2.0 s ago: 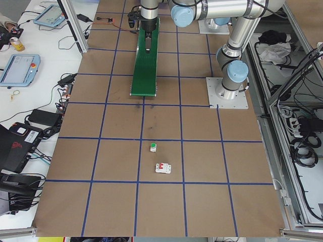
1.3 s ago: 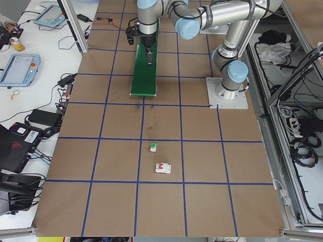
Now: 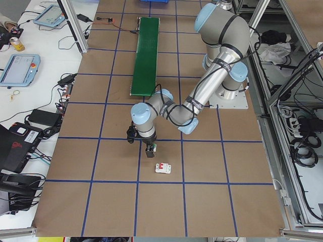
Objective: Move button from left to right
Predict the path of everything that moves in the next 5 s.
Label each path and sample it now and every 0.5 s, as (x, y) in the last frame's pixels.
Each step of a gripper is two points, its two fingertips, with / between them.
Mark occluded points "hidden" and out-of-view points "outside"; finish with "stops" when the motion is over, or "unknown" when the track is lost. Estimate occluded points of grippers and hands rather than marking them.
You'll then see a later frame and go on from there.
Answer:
green push button with white base: (153, 147) (153, 147) (153, 147) (153, 147) (153, 147) (150, 140) (143, 116) (136, 94) (134, 80) stops
robot gripper: (150, 157)/(151, 152) (147, 156)/(148, 150) (148, 156)/(150, 150) (151, 156)/(152, 150) (151, 155)/(153, 150) (149, 145)/(150, 142) (142, 122)/(143, 118) (136, 99)/(137, 96) (133, 85)/(135, 82) (134, 86)/(135, 83) (135, 88)/(136, 84)

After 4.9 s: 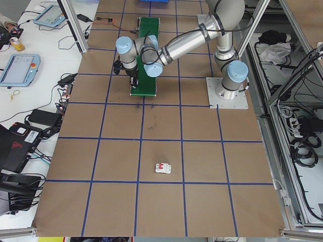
green push button with white base: (135, 83) (137, 80) (138, 74) (138, 69) (139, 64) (139, 59) (139, 55) (140, 51) (140, 49) hidden hidden
robot gripper: (134, 88)/(135, 85) (139, 87)/(138, 82) (142, 78)/(142, 73) (145, 69)/(145, 64) (144, 67)/(144, 63) stops

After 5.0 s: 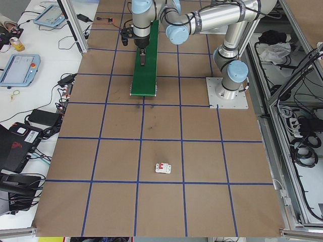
robot gripper: (143, 66)/(143, 61) (143, 65)/(143, 60) (143, 64)/(143, 60) (143, 64)/(143, 59) (143, 63)/(144, 58) (144, 62)/(144, 58) (144, 62)/(145, 58) (144, 62)/(145, 57) (145, 61)/(148, 57) (146, 61)/(149, 57) (146, 59)/(147, 55)

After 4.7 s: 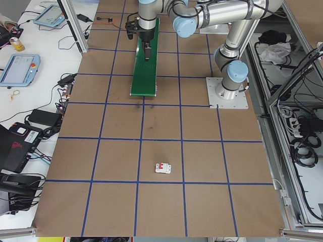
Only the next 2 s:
robot gripper: (147, 60)/(149, 56) (146, 58)/(147, 54) (145, 55)/(145, 51) stops

